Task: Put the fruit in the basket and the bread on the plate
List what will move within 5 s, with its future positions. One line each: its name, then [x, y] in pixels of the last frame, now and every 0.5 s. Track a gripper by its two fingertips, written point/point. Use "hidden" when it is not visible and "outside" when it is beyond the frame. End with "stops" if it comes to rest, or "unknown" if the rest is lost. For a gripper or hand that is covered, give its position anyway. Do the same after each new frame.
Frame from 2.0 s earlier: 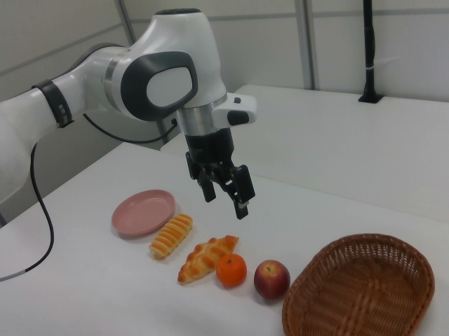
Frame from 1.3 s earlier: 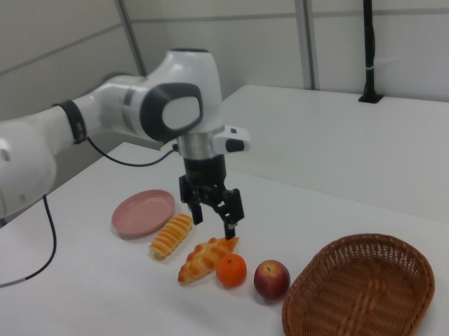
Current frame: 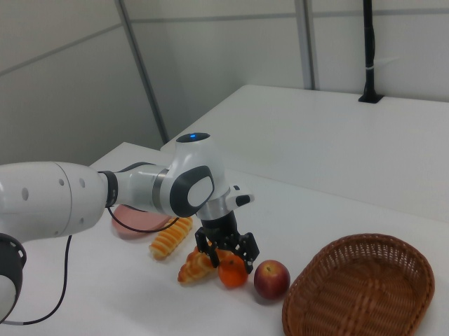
orange: [233, 272] [250, 255] [267, 239] [292, 236] [349, 281] [348, 295] [348, 302] [348, 304] stops
striped bread roll: [171, 236] [171, 236] [171, 236] [171, 236] [171, 236] [171, 236] [171, 236] [171, 236] [171, 236] [166, 229] [160, 221]
gripper: [249, 271]/[218, 266] [244, 272]/[220, 267] [246, 247]/[227, 238] [298, 245]/[284, 227] [351, 289]/[335, 268] [352, 288]/[332, 262] [284, 236]/[264, 219] [220, 221]/[199, 210] [178, 231]/[157, 223] [176, 244]/[162, 239] [172, 239]/[169, 238]

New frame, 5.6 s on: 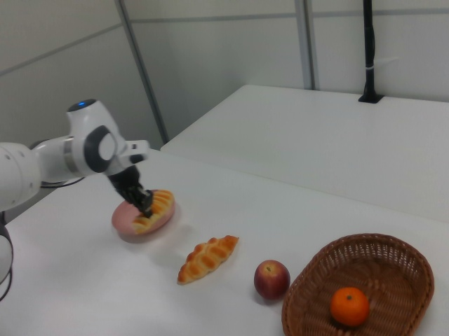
striped bread roll: [153, 211] [146, 218] [143, 220] stops
red apple: [272, 280] [272, 280] [272, 280] [272, 280] [272, 280] [273, 283] [275, 285] [278, 280] [282, 264] [286, 249] [346, 246]
gripper: [152, 216]/[149, 215] [141, 211]/[134, 209] [153, 210]/[139, 205] [194, 218]/[178, 206] [244, 252]/[224, 238] [266, 269]/[245, 254] [287, 286]/[266, 269] [284, 291]/[264, 277] [283, 288]/[264, 275] [289, 254]/[271, 239] [361, 251]/[339, 231]

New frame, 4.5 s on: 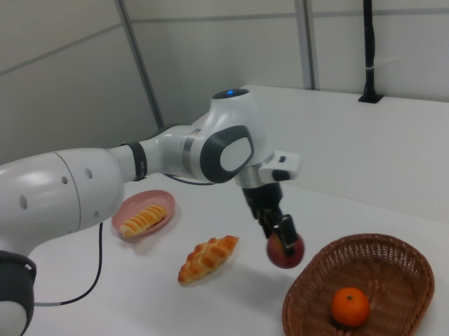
red apple: [286, 249] [346, 246] [359, 257] [359, 272] stops
pointed braided bread: [207, 258] [207, 258] [207, 258] [207, 258] [207, 258] [207, 258] [208, 258] [198, 248] [168, 221] [138, 193] [135, 193]
gripper: [289, 254]/[271, 239] [361, 251]/[339, 231] [377, 265]/[352, 248] [344, 247]/[318, 226] [218, 239]/[193, 226] [205, 254]/[179, 245] [211, 267]/[186, 260] [208, 262]/[196, 257] [176, 219]/[171, 217] [133, 192]/[128, 191] [117, 200]/[114, 200]

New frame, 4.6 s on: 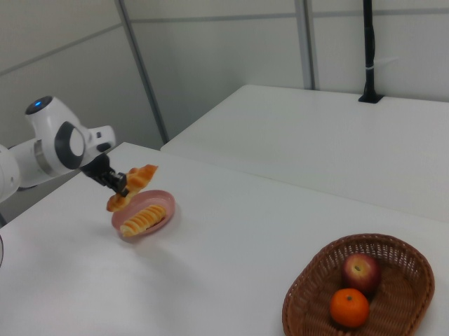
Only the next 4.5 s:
striped bread roll: [143, 220] [148, 220] [153, 219] [156, 219] stops
pointed braided bread: [131, 187] [136, 195] [141, 203] [145, 210] stops
pink plate: [144, 213] [147, 213] [150, 213] stops
gripper: [126, 194]/[122, 192] [116, 203]/[113, 203] [140, 206]/[129, 203] [137, 190]/[118, 182] [142, 183]/[124, 176] [160, 187]/[136, 178] [168, 210]/[144, 196] [182, 220]/[159, 204] [205, 210]/[178, 195] [207, 206]/[178, 192]

